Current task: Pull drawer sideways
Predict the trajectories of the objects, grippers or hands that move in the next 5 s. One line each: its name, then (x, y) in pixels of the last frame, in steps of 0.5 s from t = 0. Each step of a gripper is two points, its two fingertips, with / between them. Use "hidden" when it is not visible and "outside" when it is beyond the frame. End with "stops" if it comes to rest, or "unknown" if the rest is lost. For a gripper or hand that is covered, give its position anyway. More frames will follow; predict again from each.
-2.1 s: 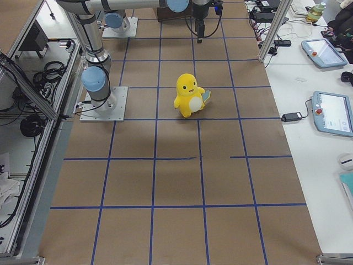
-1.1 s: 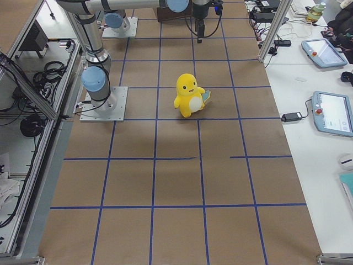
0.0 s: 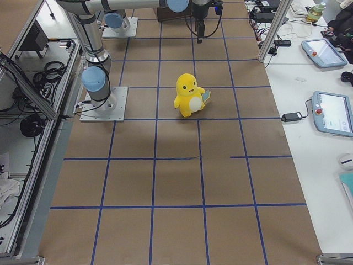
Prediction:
robot's left gripper: outside outside outside outside/(190, 7) outside/(191, 8) outside/(191, 7) outside/(190, 6) outside/(189, 5) stops

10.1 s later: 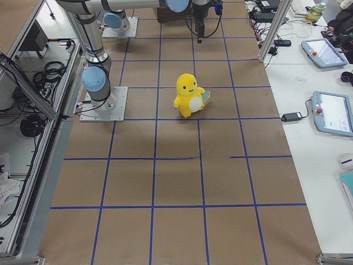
robot's left gripper: outside/(187, 1) outside/(188, 2) outside/(188, 2) outside/(188, 2) outside/(188, 2) (187, 1)/(188, 3) (188, 2)/(189, 4) (188, 3)/(189, 6) (189, 4)/(189, 7) (189, 6)/(190, 8) (190, 7)/(190, 9)

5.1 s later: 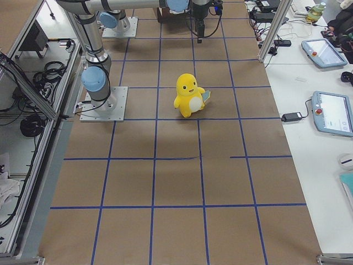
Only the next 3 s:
robot's left gripper: (190, 7)/(190, 10) (190, 7)/(191, 10) (191, 0)/(194, 11) outside/(198, 5) outside outside outside

